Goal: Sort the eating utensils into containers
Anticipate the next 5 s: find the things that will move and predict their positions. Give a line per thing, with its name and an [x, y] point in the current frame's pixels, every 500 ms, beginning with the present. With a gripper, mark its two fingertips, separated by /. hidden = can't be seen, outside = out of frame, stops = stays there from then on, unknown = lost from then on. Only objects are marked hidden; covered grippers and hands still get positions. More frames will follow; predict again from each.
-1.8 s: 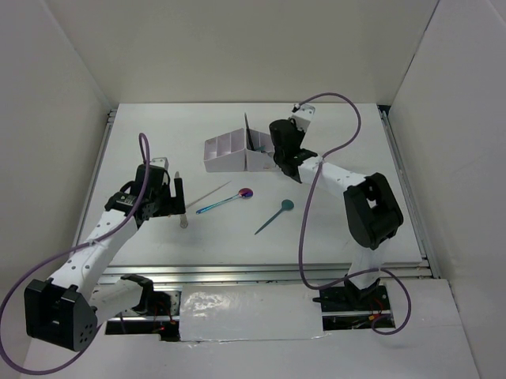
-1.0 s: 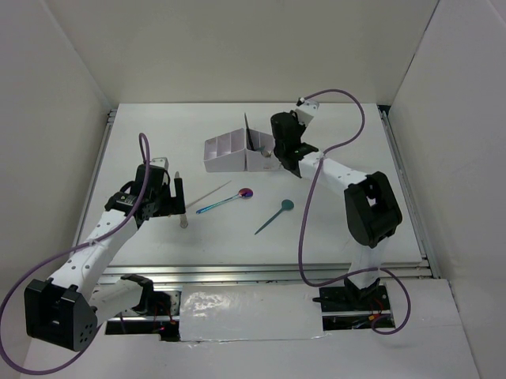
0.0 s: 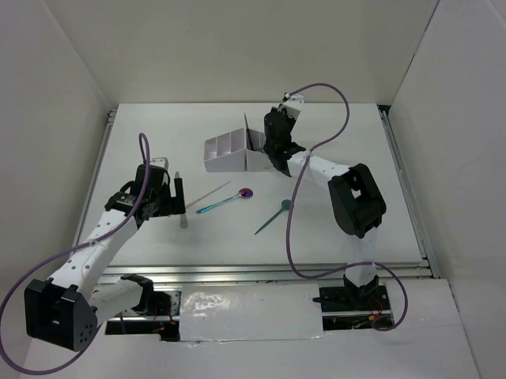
teal spoon: [275, 216] [275, 216] [275, 216] [275, 216] [275, 216] [271, 214] [275, 214] [290, 166] hidden hidden hidden
robot's right gripper: [284, 113]/[284, 113] [275, 119]/[277, 120] [273, 116]/[282, 119] [292, 149]/[305, 156] [282, 203]/[296, 209] [274, 203]/[284, 208] [280, 204]/[281, 204] [297, 165]/[299, 166] [290, 94]/[292, 95] [281, 102]/[282, 103] [273, 111]/[276, 112]

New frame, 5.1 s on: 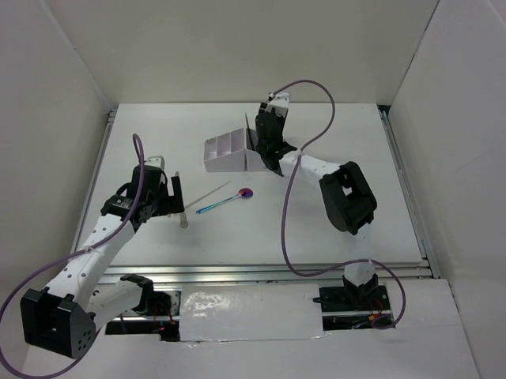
iridescent spoon: [225, 201] [225, 201] [225, 201] [225, 201] [225, 201] [225, 201] [225, 201] [248, 207] [282, 176] hidden hidden
robot's left gripper: [154, 208]/[181, 204] [154, 207]/[182, 203] [153, 208]/[180, 202] [156, 198]/[182, 193] [154, 199]/[182, 195] stops
robot's right gripper: [268, 112]/[278, 114] [269, 102]/[285, 104] [242, 180]/[258, 177] [237, 192]/[249, 198] [230, 196]/[240, 204] [228, 192]/[235, 199] [231, 194]/[232, 195] [254, 202]/[254, 202] [289, 174]/[289, 174] [302, 104]/[302, 104] [282, 103]/[282, 103]

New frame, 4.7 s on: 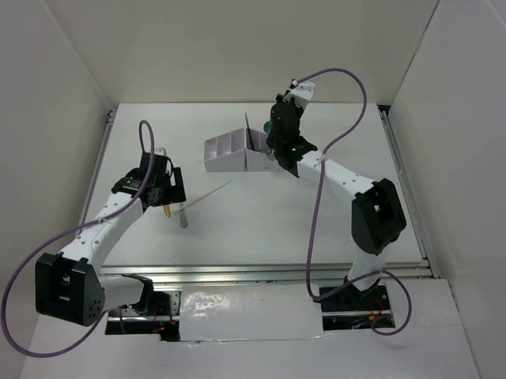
gold knife: [164, 190] [164, 190] [164, 190] [164, 190] [164, 190] [164, 190] [164, 190] [161, 187] [168, 158] [202, 112] [243, 98]
robot's left gripper: [153, 201]/[181, 196] [154, 202]/[181, 197] [153, 202]/[181, 197] [150, 202]/[178, 197] [149, 187]/[170, 180] [150, 201]/[171, 194] [157, 198]/[168, 194] [161, 193]/[165, 191] [156, 159]/[161, 158] [200, 113]/[205, 112] [243, 103]/[247, 104]
robot's right gripper: [292, 99]/[292, 99] [278, 108]/[278, 108] [269, 115]/[274, 116] [271, 95]/[283, 98] [278, 129]/[292, 133] [276, 148]/[291, 151] [277, 155]/[291, 158] [284, 154]/[298, 159] [288, 156]/[302, 161] [320, 158]/[334, 165] [337, 170]/[353, 178]

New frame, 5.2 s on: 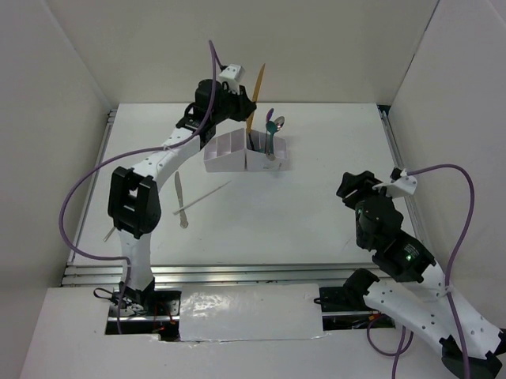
gold knife: [255, 99] [255, 117] [256, 121] [254, 134] stops
white chopstick: [202, 197] [202, 197] [202, 197] [202, 197] [202, 197] [202, 197] [202, 197] [202, 197] [206, 201] [200, 195] [220, 136]
robot's left gripper: [251, 104]/[255, 105] [252, 121]/[256, 122] [253, 127]/[257, 128] [249, 122]/[262, 126] [208, 123]/[222, 123] [171, 196]/[192, 188] [191, 192]/[213, 194] [197, 194]/[214, 199] [207, 199]/[208, 199] [203, 195]/[204, 196] [215, 116]/[216, 116]
robot's right gripper: [345, 171]/[360, 179] [344, 174]/[360, 182] [344, 177]/[360, 185] [341, 178]/[357, 185] [335, 175]/[352, 182] [314, 177]/[330, 181] [305, 182]/[321, 186] [302, 184]/[318, 187] [303, 183]/[320, 187] [306, 182]/[322, 186] [310, 179]/[327, 184]

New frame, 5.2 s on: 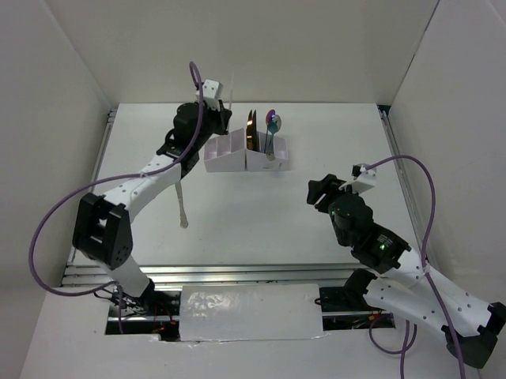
white chopstick: [230, 109] [238, 114] [235, 125] [231, 131] stops
white chopstick: hidden [126, 213] hidden hidden [126, 213] [126, 213] [129, 210] [144, 192] [166, 129] [212, 109] [234, 110]
robot's left gripper: [228, 111]/[230, 111] [236, 107]/[238, 107] [220, 115]/[242, 118] [123, 162]/[149, 154] [111, 206]/[136, 198] [118, 211]/[137, 206] [131, 202]/[133, 202] [142, 187]/[143, 187] [165, 119]/[166, 119] [214, 90]/[215, 90] [234, 103]/[235, 103]
robot's right gripper: [310, 180]/[327, 185] [309, 180]/[327, 185] [308, 181]/[326, 185] [311, 179]/[328, 184] [312, 176]/[328, 182] [310, 177]/[327, 182] [308, 178]/[325, 183] [307, 177]/[325, 182] [308, 177]/[325, 182] [327, 178]/[346, 185] [328, 184]/[347, 191]

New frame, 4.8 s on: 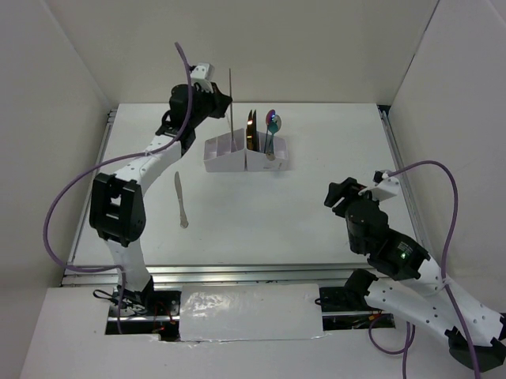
white chopstick: [231, 107] [237, 114] [233, 130] stops
silver knife: [180, 200] [180, 200] [180, 200] [180, 200] [180, 200] [179, 199] [192, 197] [197, 196] [199, 196] [199, 196] [193, 195]
robot's left gripper: [230, 98]/[230, 98] [233, 101]/[239, 102] [206, 108]/[222, 109] [171, 194]/[190, 189] [170, 207]/[186, 200] [173, 203]/[182, 199] [178, 198]/[181, 197] [177, 161]/[180, 160] [181, 192]/[197, 190] [187, 200]/[203, 199] [187, 200]/[197, 199]
robot's right gripper: [330, 182]/[349, 189] [327, 184]/[346, 191] [326, 184]/[344, 191] [318, 184]/[336, 190] stops

